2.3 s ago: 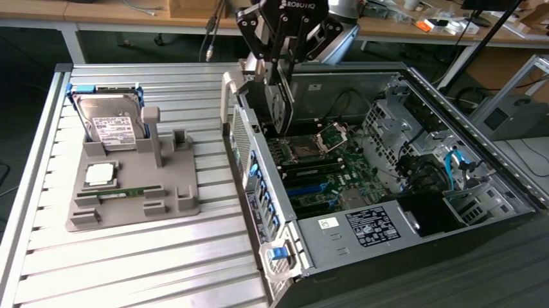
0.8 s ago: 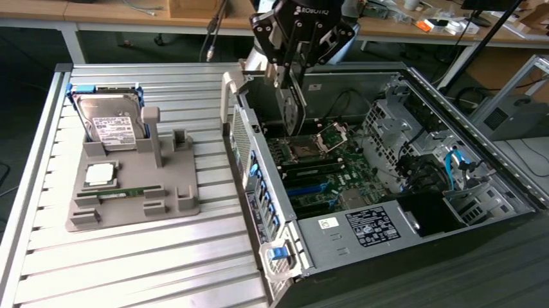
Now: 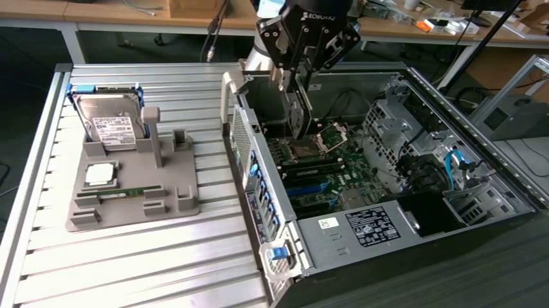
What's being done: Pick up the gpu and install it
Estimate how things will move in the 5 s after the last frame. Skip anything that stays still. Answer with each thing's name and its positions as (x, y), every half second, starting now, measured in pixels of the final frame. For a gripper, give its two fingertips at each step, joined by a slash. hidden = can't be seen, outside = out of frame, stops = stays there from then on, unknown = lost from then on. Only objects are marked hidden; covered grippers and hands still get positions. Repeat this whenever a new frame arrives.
graphics card: (294, 101) (297, 102) (300, 104) (303, 105) (306, 106) (309, 107) (313, 108) (316, 110) (320, 111) (324, 111) (329, 113)
gripper: (299, 87)/(289, 87) (303, 90)/(292, 90) (306, 91)/(295, 91) (309, 92)/(298, 92) (311, 94)/(301, 94) (314, 95)/(304, 95) (318, 96)/(308, 97) (322, 97)/(312, 98) (325, 99)/(315, 99) (329, 100)/(319, 100) (334, 101)/(324, 101)

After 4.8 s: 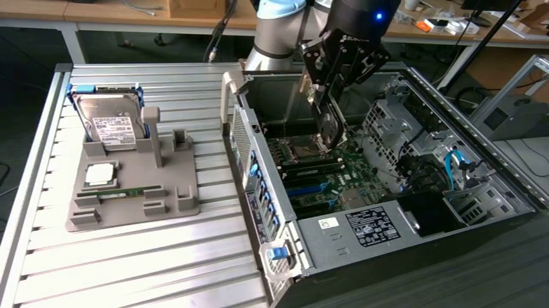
graphics card: (326, 112) (331, 114) (335, 115) (339, 115) (342, 116) (345, 116) (347, 117) (350, 117) (352, 118) (355, 119) (358, 120)
gripper: (331, 100)/(321, 101) (336, 102)/(327, 102) (340, 103)/(331, 103) (344, 104)/(335, 104) (347, 105)/(338, 105) (350, 105)/(341, 106) (353, 106)/(344, 106) (356, 107)/(347, 107) (359, 108)/(350, 108) (362, 109)/(354, 109) (365, 110)/(357, 111)

